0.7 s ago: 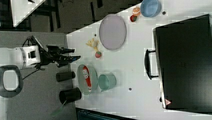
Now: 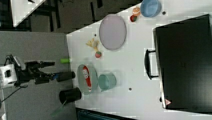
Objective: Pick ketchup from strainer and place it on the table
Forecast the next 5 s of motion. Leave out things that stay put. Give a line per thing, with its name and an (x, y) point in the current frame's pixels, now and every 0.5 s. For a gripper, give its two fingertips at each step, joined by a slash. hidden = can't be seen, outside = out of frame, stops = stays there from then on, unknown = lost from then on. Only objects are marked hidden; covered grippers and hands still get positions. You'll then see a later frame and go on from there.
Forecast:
red ketchup bottle: (87, 78) (87, 78) (87, 78) (87, 78) (87, 77) (87, 77) (77, 76) (73, 72) (86, 62) (99, 52) (112, 47)
black robot gripper: (55, 64)/(58, 76) (58, 76)/(61, 79) (67, 80)/(69, 81) (78, 80)/(81, 80) (88, 79)/(90, 79) (88, 79)/(90, 79) (79, 79)/(81, 79) (76, 76)/(79, 76) (88, 68)/(92, 68) (101, 59)/(105, 59) (114, 54)/(118, 54)

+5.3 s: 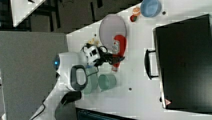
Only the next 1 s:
red ketchup bottle: (119, 51) (122, 63) (124, 65)
black robot gripper: (121, 58)/(125, 58) (122, 66)/(126, 67) (120, 65)/(126, 68)

